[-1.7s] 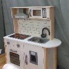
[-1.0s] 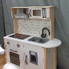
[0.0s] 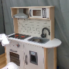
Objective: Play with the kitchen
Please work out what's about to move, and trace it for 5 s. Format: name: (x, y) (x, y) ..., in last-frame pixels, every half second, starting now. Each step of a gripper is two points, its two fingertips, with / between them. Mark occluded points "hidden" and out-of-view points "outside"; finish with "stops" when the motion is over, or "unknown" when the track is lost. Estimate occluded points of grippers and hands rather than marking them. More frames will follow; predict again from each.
white robot gripper: (9, 37)/(12, 41) (11, 32)/(13, 37) (13, 28)/(15, 34) (15, 24)/(16, 31) (17, 22)/(18, 29) (19, 20)/(19, 28) (20, 19)/(19, 27) (21, 18)/(20, 26) (22, 17)/(21, 24) (24, 17)/(22, 24) (26, 21)/(22, 27)

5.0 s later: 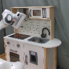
small steel pot: (37, 41) (37, 41) (37, 41) (37, 41) (37, 41) (37, 41) (37, 41) (37, 41) (37, 41) (37, 40) (37, 37)
white robot gripper: (26, 21)/(22, 27) (30, 25)/(25, 31) (33, 30)/(27, 34) (36, 34)/(29, 37) (37, 35)/(31, 38) (38, 36)/(31, 39) (38, 37)/(31, 40) (37, 39)/(30, 41) (38, 40)/(32, 42) (36, 39)/(32, 40) (35, 36)/(32, 37)

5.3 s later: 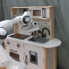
small steel pot: (37, 34) (32, 32) (28, 29) (24, 28) (22, 27) (20, 27) (18, 27) (16, 31) (17, 32) (17, 33) (18, 33)
white robot gripper: (35, 33)/(32, 34) (31, 31)/(28, 33) (26, 29)/(23, 31) (23, 28)/(20, 29) (21, 27)/(18, 29) (19, 27)/(16, 29) (17, 27)/(14, 29) (15, 30)/(13, 32) (16, 31)/(13, 32) (17, 31)/(13, 33) (17, 30)/(12, 33)

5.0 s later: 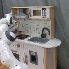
white robot gripper: (17, 30)/(12, 33) (14, 27)/(9, 31) (11, 26)/(5, 30) (7, 26)/(3, 31) (5, 26)/(2, 31) (3, 27)/(1, 32) outside outside outside outside outside

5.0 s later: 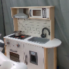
white robot gripper: outside outside outside outside outside outside outside outside (3, 35)/(0, 35) (4, 35)/(1, 35) (5, 36)/(1, 36)

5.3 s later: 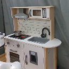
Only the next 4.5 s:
white robot gripper: (5, 36)/(1, 36) (7, 38)/(2, 38) (8, 39)/(4, 39) (10, 41)/(5, 40) (11, 42)/(6, 41) (11, 44)/(6, 43) (11, 45)/(6, 44) (11, 44)/(5, 42) (10, 44)/(6, 42) (10, 44)/(6, 42)

